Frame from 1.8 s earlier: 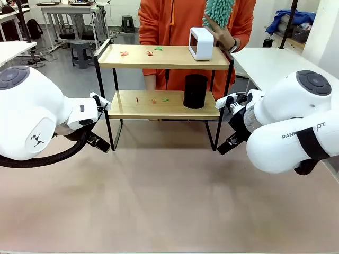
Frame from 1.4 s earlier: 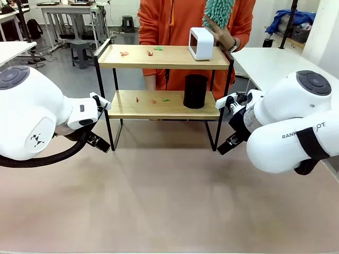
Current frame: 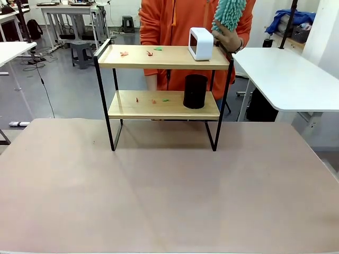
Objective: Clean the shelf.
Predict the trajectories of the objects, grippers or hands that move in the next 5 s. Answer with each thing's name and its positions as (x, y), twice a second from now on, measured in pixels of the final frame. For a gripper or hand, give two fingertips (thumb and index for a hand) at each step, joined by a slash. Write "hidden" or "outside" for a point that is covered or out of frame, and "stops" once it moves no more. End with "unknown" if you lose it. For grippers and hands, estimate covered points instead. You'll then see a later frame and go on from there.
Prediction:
turquoise microfiber duster: (232, 4) (242, 27) (253, 49) (263, 71) (261, 71) (260, 71) (260, 70) (259, 69) (258, 68) (269, 64) (294, 61)
human hand on the right: (213, 32)/(215, 20) (224, 42)/(223, 40) (234, 52)/(231, 59) (245, 62)/(238, 78) (244, 62)/(238, 79) (243, 62)/(237, 78) (243, 62)/(236, 78) (241, 61)/(234, 77) (239, 60)/(233, 76) (232, 75)/(229, 88) (220, 106)/(222, 114)
robot's right gripper: outside outside outside outside (336, 80)/outside (290, 85)/(290, 56) (275, 85)/(271, 57) (267, 77)/(265, 67) (267, 73)/(266, 72) (267, 76)/(267, 72) (309, 76)/(310, 72)

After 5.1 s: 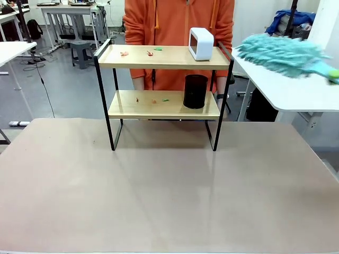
turquoise microfiber duster: (299, 61) (317, 83) (328, 96) (328, 96) (328, 96) (328, 96) (328, 89) (307, 42) (299, 47) (257, 31) (234, 31)
white digital clock: (201, 44) (201, 44) (201, 44) (200, 40) (195, 14) (176, 4) (176, 6) (179, 5) (194, 3) (200, 3) hidden
human hand on the right: (217, 113)/(221, 120) (211, 111)/(215, 119) (198, 85)/(211, 82) (182, 31)/(212, 7) (191, 9)/(205, 1) (171, 0)/(171, 0) (171, 0)/(168, 1) (174, 0)/(170, 0) (189, 0)/(187, 0) (195, 0)/(192, 0) outside
robot's right gripper: (333, 84)/(335, 80) outside outside outside outside outside outside outside outside (281, 51)/(278, 48) (250, 50)/(246, 48)

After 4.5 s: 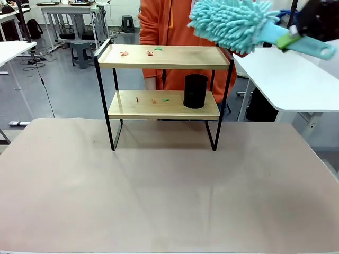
turquoise microfiber duster: (257, 31) (234, 31) (219, 36) (197, 42) (176, 48) (192, 67) (218, 88) (239, 68) (308, 66) (322, 104) (328, 113)
white digital clock: (200, 3) hidden (202, 4) (202, 4) (202, 4) (202, 4) (201, 4) (202, 4) (201, 4) (200, 5) (204, 25)
pink paper scrap: (124, 53) (124, 53) (124, 53) (124, 53) (124, 53) (123, 97) (121, 151) stops
red paper scrap: (150, 53) (150, 53) (150, 53) (146, 55) (141, 56) (143, 107) (147, 170) stops
green paper scrap: (158, 49) (158, 49) (158, 49) (147, 51) (135, 53) (131, 101) (129, 161) stops
human hand on the right: (195, 0)/(192, 0) outside (197, 0)/(194, 0) (197, 0)/(194, 0) (197, 0)/(194, 0) (197, 0)/(194, 0) (196, 0)/(193, 0) (196, 0)/(194, 0) (196, 0)/(193, 0) (195, 0)/(192, 0) (198, 13)/(194, 20)
robot's right gripper: (281, 51)/(278, 48) (250, 50)/(246, 48) (232, 52)/(229, 51) (216, 54)/(212, 52) (193, 65)/(190, 63) (204, 76)/(202, 74) (268, 93)/(268, 91) (298, 87)/(300, 84) outside outside outside

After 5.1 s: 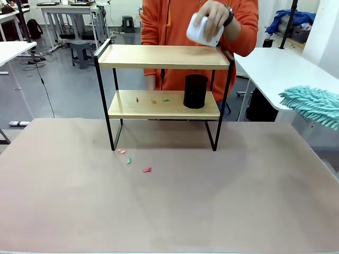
turquoise microfiber duster: (329, 113) (328, 112) (328, 112) (328, 112) (328, 110) (297, 111) (244, 123) (230, 119) (219, 103) (200, 97) (190, 94)
white digital clock: (204, 30) (204, 42) (204, 42) (204, 42) (204, 42) (204, 42) (204, 42) (204, 42) (204, 42) (204, 42) (200, 42)
black cylindrical cup: (195, 92) (195, 92) (195, 92) (186, 60) (178, 14) (173, 6) (175, 4) (181, 1) (189, 0) (195, 0) (195, 0)
human hand on the right: (199, 16)/(195, 25) (189, 0)/(195, 0) (179, 79)/(208, 91) (183, 50)/(191, 58) (182, 11)/(173, 14) (179, 0)/(167, 0) (182, 0)/(170, 0) (187, 0)/(176, 0) (195, 0)/(184, 0) (201, 0)/(189, 0) (201, 0)/(189, 0)
robot's right gripper: outside outside outside outside outside outside (261, 152)/(259, 151) (260, 151)/(258, 149) (235, 120)/(232, 118) (214, 115)/(211, 113) (203, 110)/(201, 109)

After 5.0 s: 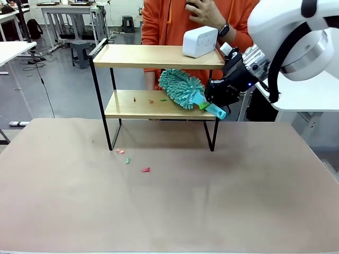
turquoise microfiber duster: (190, 94) (182, 95) (188, 98) (195, 102) (198, 102) (194, 101) (184, 110) (170, 114) (151, 113) (138, 118) (156, 151)
white digital clock: (200, 42) (193, 42) stops
two-tier wooden shelf: (160, 90) (151, 91) stops
small red paper scrap: (135, 99) (128, 99) (129, 99) (129, 99) (129, 99) (129, 99) (129, 99) (129, 99) (126, 101) (108, 107) (100, 171)
orange paper scrap: (151, 101) (145, 101) (145, 101) (146, 101) (146, 101) (146, 101) (146, 101) (143, 101) (129, 102) (110, 108) (105, 156)
small green paper scrap: (163, 100) (157, 100) (157, 100) (158, 100) (158, 100) (158, 100) (158, 100) hidden hidden hidden (103, 165)
robot's right gripper: (203, 110)/(201, 109) (196, 112)/(194, 111) (199, 115)/(196, 114) (209, 122)/(207, 121) (216, 125)/(213, 124) (205, 121)/(203, 120) (194, 135)/(190, 134) (176, 138)/(173, 137) (159, 136)/(155, 136) (153, 142)/(149, 142) (194, 174)/(193, 174)

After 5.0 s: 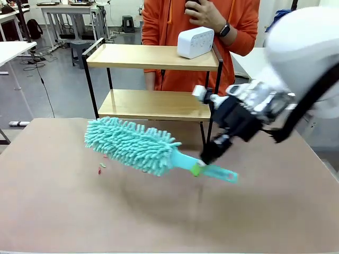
turquoise microfiber duster: (156, 151) (191, 151) (254, 141) (317, 132) (327, 128) (326, 127) (325, 102) (319, 94) (300, 153) (281, 165) (256, 166)
black cylindrical cup: (194, 1) (194, 2) (194, 2) (194, 2) (186, 32) (182, 71) (182, 84) (184, 89) stops
human hand on the right: (201, 0)/(190, 0) (201, 0)/(190, 0) (201, 0)/(190, 0) (201, 0)/(191, 0) (194, 23)/(181, 24) (189, 58)/(181, 64) (185, 69)/(190, 79) (191, 81)/(205, 93) (217, 112)/(221, 122) (215, 120)/(220, 128) (218, 120)/(222, 128)
robot's left gripper: outside outside outside outside outside outside outside outside outside outside/(33, 160) (111, 160)/(123, 149)
robot's right gripper: (194, 174)/(193, 174) (241, 178)/(242, 177) outside outside outside outside outside outside outside outside (327, 168)/(332, 170)

